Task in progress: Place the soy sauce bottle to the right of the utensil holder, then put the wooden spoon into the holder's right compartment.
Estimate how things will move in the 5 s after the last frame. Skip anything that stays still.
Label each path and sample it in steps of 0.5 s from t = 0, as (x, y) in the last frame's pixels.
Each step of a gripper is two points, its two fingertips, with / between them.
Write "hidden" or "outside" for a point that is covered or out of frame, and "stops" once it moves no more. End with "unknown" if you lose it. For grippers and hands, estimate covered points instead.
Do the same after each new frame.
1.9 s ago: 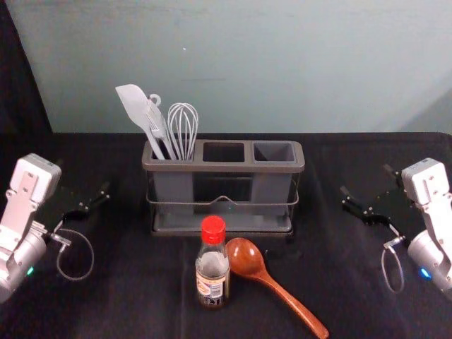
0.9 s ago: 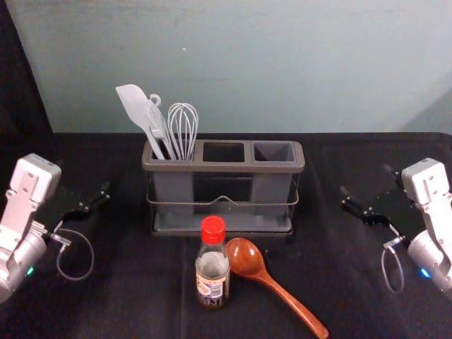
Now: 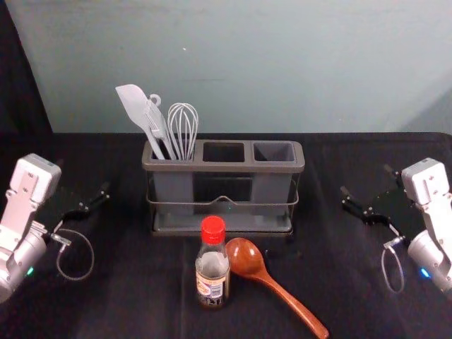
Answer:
robot's right gripper: (343, 190)/(383, 168) (343, 190)/(383, 168) (349, 188)/(391, 166) (368, 199)/(414, 172) (346, 238)/(386, 201) (289, 268)/(317, 227) (239, 274)/(264, 229) (205, 260)/(230, 215) (189, 249)/(214, 207) (188, 248)/(214, 206) (191, 241)/(210, 211)

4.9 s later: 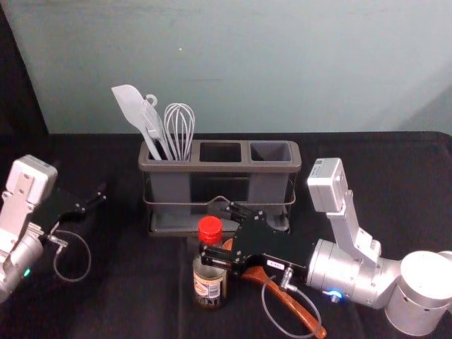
soy sauce bottle with red cap: (210, 264) (213, 262) (251, 250) (311, 232) (371, 214) (352, 189) (336, 180) (324, 177) (321, 181) stops
robot's right gripper: (191, 242)/(211, 210) (196, 234)/(206, 218) (199, 230)/(209, 213) (293, 214)/(306, 199) (362, 181)/(376, 170) (342, 156)/(355, 146) (320, 147)/(333, 138) (313, 147)/(326, 138) (311, 150)/(323, 140) (306, 152)/(327, 137) (301, 157)/(334, 133)

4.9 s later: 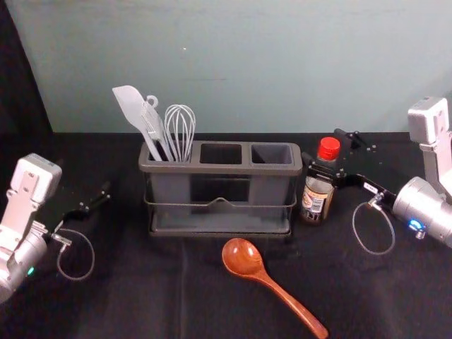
robot's right gripper: (302, 157)/(333, 133) (306, 155)/(339, 131) (324, 135)/(361, 108) (324, 137)/(364, 103) (282, 204)/(312, 168) (257, 263)/(283, 227) (245, 277)/(269, 241) (236, 280)/(260, 246) (232, 279)/(256, 245) (226, 276)/(250, 243) (224, 275)/(248, 241)

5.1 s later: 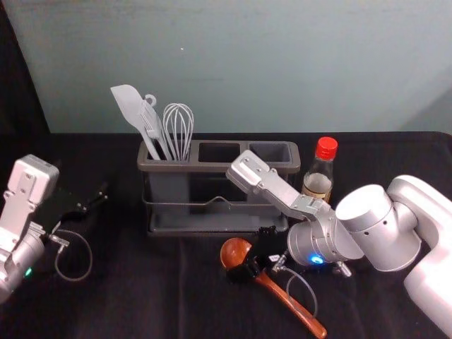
wooden spoon: (265, 281) (266, 280) (265, 279) (254, 247) (256, 200) (262, 148) (262, 97) (252, 73) (249, 83) (256, 99) (269, 108)
robot's right gripper: (224, 275)/(248, 241) (225, 273)/(247, 243) (225, 271)/(245, 243) (212, 237)/(234, 205) (217, 184)/(243, 147) (229, 127)/(260, 92) (229, 73)/(262, 38) (216, 45)/(247, 12) (215, 57)/(244, 27) (222, 74)/(251, 44) (243, 84)/(273, 52)

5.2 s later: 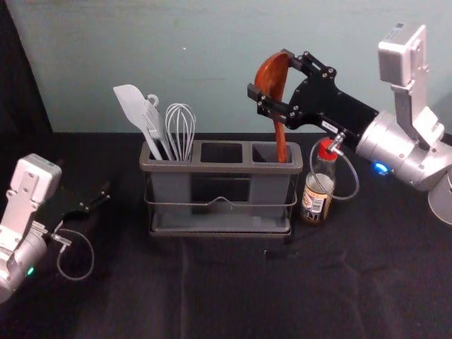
wooden spoon: (275, 112) (280, 121) (277, 138) (272, 152) (268, 156) (261, 156) stops
robot's right gripper: (249, 88)/(279, 56) (258, 97)/(289, 64) (255, 115)/(285, 85) (251, 129)/(280, 100) (249, 133)/(277, 105) (247, 136)/(281, 102) (249, 136)/(283, 102) (268, 151)/(310, 117) (292, 181)/(339, 155) (301, 202)/(346, 182) (299, 203)/(344, 183)

